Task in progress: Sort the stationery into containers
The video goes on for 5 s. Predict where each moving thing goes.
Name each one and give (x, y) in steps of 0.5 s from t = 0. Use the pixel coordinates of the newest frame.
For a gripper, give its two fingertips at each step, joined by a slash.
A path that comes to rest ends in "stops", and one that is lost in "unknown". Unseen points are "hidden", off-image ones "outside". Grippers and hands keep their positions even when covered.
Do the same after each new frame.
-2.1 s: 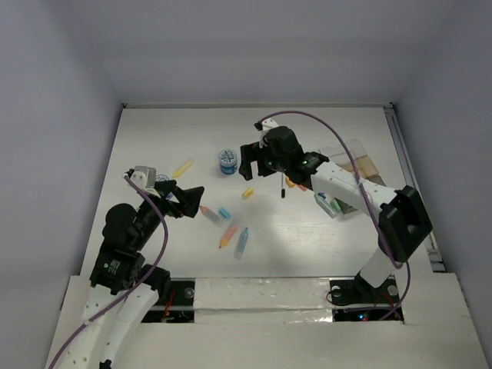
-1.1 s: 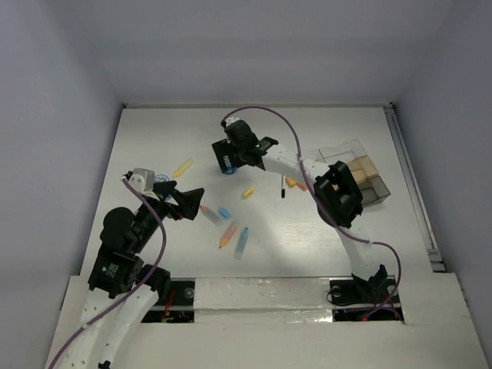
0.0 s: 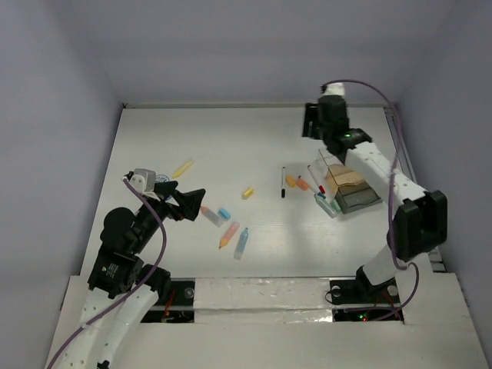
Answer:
blue jar with patterned lid: (161, 187) (161, 187) (161, 187) (161, 187) (161, 187) (161, 187) (161, 187) (161, 187) (192, 166) (272, 142) (343, 150)
left gripper: (178, 181)/(205, 190) (179, 182)/(206, 191) (180, 182)/(207, 191) (177, 182)/(204, 191) (157, 179)/(179, 194) (137, 176)/(154, 198) (130, 175)/(146, 200) (133, 175)/(147, 201) (140, 175)/(153, 202) (149, 177)/(166, 195) (150, 180)/(181, 180)
right gripper: (304, 136)/(321, 138) (341, 144)/(361, 146) (337, 146)/(362, 149) (327, 144)/(358, 144) (264, 169)/(277, 159) (202, 194)/(195, 175) (174, 202)/(160, 180) (168, 200)/(156, 179) (196, 179)/(189, 156) (271, 150)/(277, 136) (334, 147)/(353, 153)

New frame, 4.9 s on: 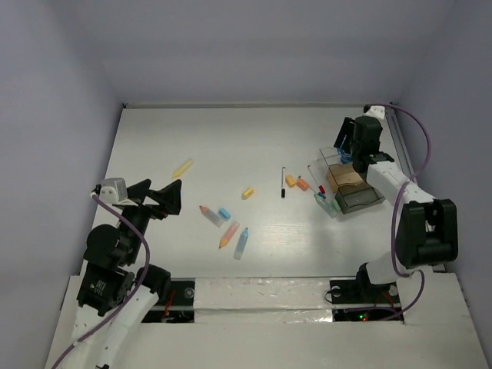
blue jar with patterned lid: (344, 150) (335, 154) (332, 157) hidden (332, 157) (332, 157) (332, 157) hidden (332, 157) stops
black-capped white marker: (283, 182) (283, 182) (283, 182) (283, 182) (282, 181) (281, 180) (282, 177) (329, 152) hidden hidden (356, 177)
left gripper: (150, 180)/(181, 180) (151, 179)/(182, 179) (151, 179)/(182, 179) (152, 179)/(183, 179) (157, 178)/(187, 179) (157, 178)/(188, 180) (158, 178)/(188, 181) (158, 181)/(188, 186) (158, 183)/(188, 191) stops
right gripper: (335, 147)/(354, 153) (327, 151)/(346, 156) (320, 150)/(349, 157) (291, 162)/(306, 165) (284, 185)/(293, 186) (280, 186)/(287, 187) (279, 187)/(284, 187) (323, 173)/(327, 176) (345, 180)/(349, 184) stops

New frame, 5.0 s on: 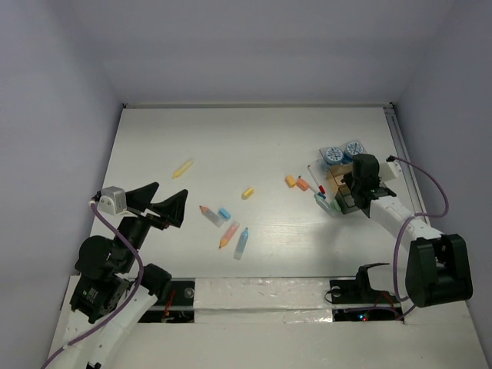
red-capped white marker: (316, 179) (316, 179) (316, 179) (316, 179) (316, 179) (310, 177) (304, 176) (327, 171) (356, 168) (353, 170) (351, 177)
blue-capped white marker: (312, 187) (312, 187) (312, 187) (312, 187) (312, 187) (306, 190) stops
right gripper: (344, 178)/(347, 182) (340, 174)/(347, 186) (325, 174)/(335, 182) (311, 177)/(323, 179) (304, 179)/(316, 177) (302, 177)/(311, 176) (299, 174)/(306, 173) (322, 170)/(327, 171) (351, 167)/(356, 172) (349, 165)/(354, 172) (344, 165)/(351, 175)

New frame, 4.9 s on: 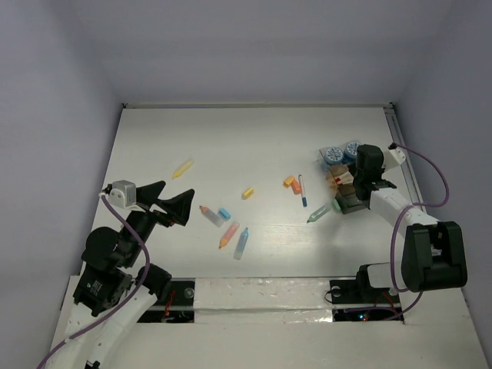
blue-capped white marker: (302, 191) (302, 191) (302, 191) (303, 190) (305, 184) (306, 181) hidden hidden hidden hidden hidden
right gripper: (348, 166)/(354, 175) (333, 161)/(343, 174) (300, 191)/(312, 193) (300, 199)/(309, 198) (302, 193)/(309, 193) (319, 185)/(323, 186) (343, 175)/(347, 179) (344, 175)/(347, 179) (339, 173)/(346, 183) (292, 159)/(303, 171) (259, 216)/(270, 217)

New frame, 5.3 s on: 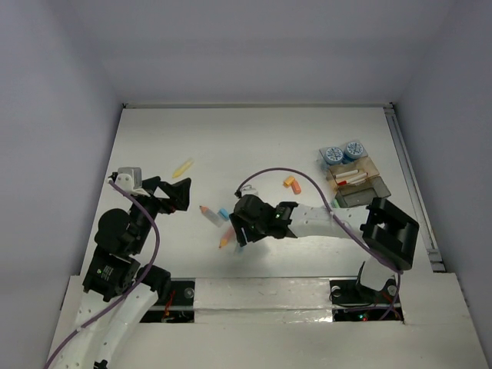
blue highlighter: (241, 244) (244, 241) (246, 238) (242, 224) (227, 194) (213, 164) (208, 168) (203, 172) (200, 175) (195, 174) (191, 173)
left gripper: (160, 177)/(190, 178) (160, 177)/(191, 179) (161, 177)/(192, 180) (169, 178)/(197, 182) (189, 181)/(210, 187) (209, 183)/(222, 191) (206, 182)/(216, 190) (203, 181)/(210, 188) (200, 181)/(206, 185) (198, 180)/(204, 183) (196, 179)/(202, 182)
right gripper: (241, 246)/(252, 241) (241, 244)/(252, 239) (241, 241)/(251, 236) (236, 227)/(245, 223) (222, 194)/(231, 191) (208, 161)/(217, 159) (202, 165)/(212, 163) (197, 169)/(207, 167) (195, 174)/(206, 176) (212, 184)/(225, 195) (221, 203)/(233, 214)

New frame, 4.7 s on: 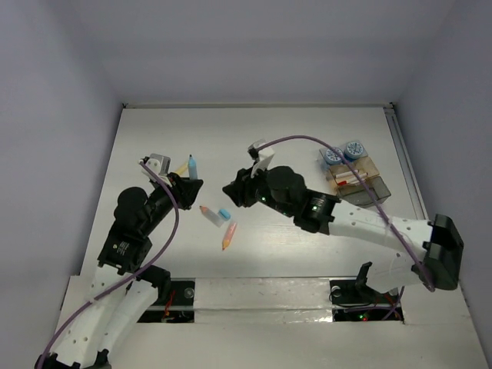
blue highlighter: (193, 173) (190, 174) (189, 174) (189, 174) (189, 174) (188, 174) (188, 174) (194, 175) (216, 166) (222, 170) (224, 172)
blue cap: (224, 213) hidden hidden hidden hidden hidden (223, 208) (224, 204) (243, 139) (239, 135) (231, 139)
left gripper: (198, 179)/(203, 181) (195, 180)/(201, 182) (194, 180)/(200, 182) (194, 180)/(200, 182) (194, 180)/(199, 182) (194, 180)/(199, 182) (194, 180)/(199, 182) (200, 181)/(205, 184) (223, 173)/(228, 178) (230, 176)/(233, 182) (232, 178)/(234, 184)
right gripper: (223, 189)/(237, 204) (220, 212)/(231, 220) (216, 222)/(228, 225) (214, 223)/(226, 225) (214, 214)/(225, 217) (216, 210)/(226, 211) (218, 208)/(226, 209) (221, 205)/(228, 205) (240, 140)/(245, 142) (236, 137)/(241, 138) (229, 141)/(234, 142)

